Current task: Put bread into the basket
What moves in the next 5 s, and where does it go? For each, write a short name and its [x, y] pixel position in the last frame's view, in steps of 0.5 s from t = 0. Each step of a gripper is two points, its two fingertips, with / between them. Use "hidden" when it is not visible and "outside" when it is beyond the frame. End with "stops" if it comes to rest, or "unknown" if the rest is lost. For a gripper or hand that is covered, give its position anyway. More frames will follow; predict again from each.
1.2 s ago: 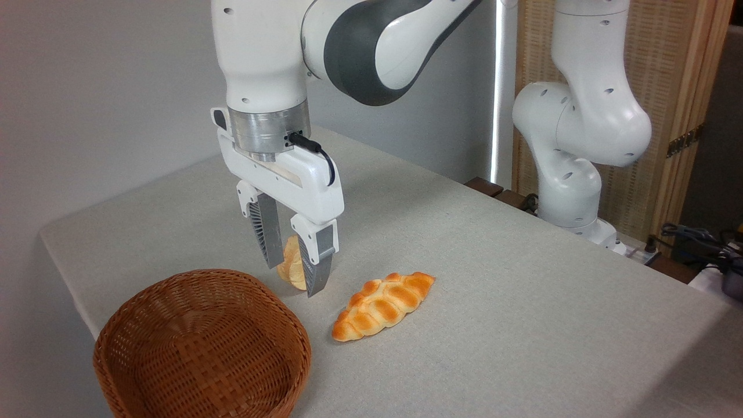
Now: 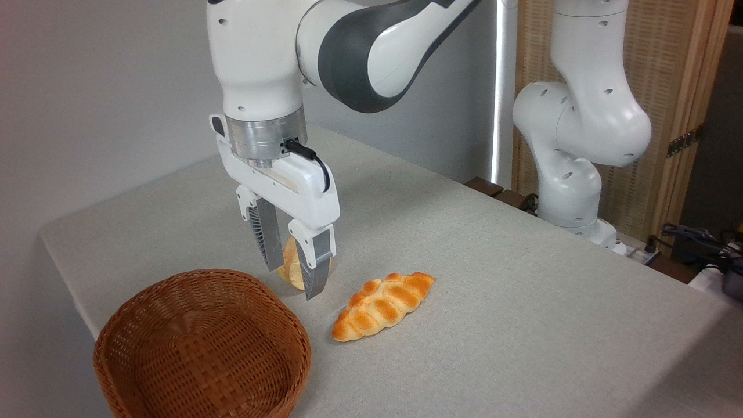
round bread roll: [304, 262] [304, 262] [304, 262] [304, 262] [304, 262] [304, 262] [304, 262] [304, 262] [296, 258] [279, 249] [241, 242]
robot gripper: [276, 269]/[315, 297] [276, 270]/[315, 298] [276, 270]/[315, 298] [276, 271]/[315, 298] [271, 262]/[305, 290] [271, 247]/[300, 274] [286, 243]/[314, 269] [295, 249]/[316, 270] [288, 247]/[306, 265] [272, 238]/[288, 256] [235, 230]/[250, 250]

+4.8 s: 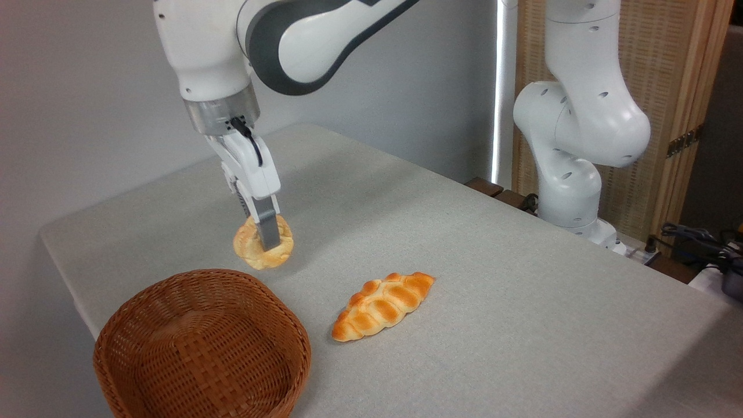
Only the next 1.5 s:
round bread roll: [264, 240] [207, 244] [191, 280] [190, 289]
robot gripper: [257, 229]/[273, 247] [203, 231]/[216, 253] [189, 265]/[202, 289] [188, 274]/[201, 300]

